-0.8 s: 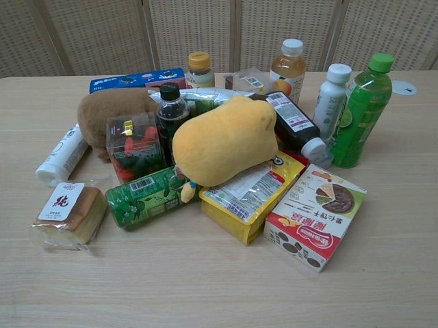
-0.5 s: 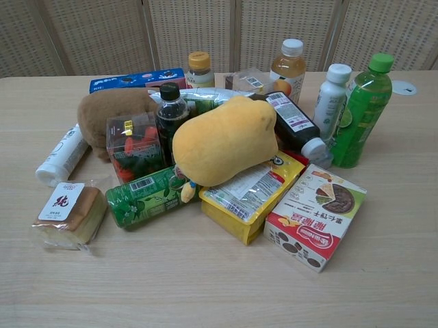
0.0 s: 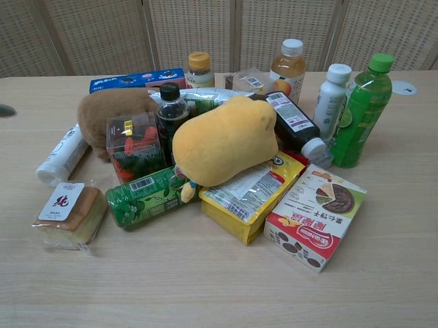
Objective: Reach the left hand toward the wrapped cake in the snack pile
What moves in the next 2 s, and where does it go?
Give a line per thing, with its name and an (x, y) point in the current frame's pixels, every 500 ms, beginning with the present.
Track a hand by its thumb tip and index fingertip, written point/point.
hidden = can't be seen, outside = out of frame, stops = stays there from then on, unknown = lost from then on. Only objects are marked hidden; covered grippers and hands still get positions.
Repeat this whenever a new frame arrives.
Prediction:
wrapped cake with white label: (71, 215) (71, 215) (71, 214) (69, 201) (68, 178)
left robot hand: (0, 181)/(14, 112) (25, 217)/(62, 144) (51, 243)/(99, 173) (71, 224)/(96, 180) (71, 201)/(94, 154)

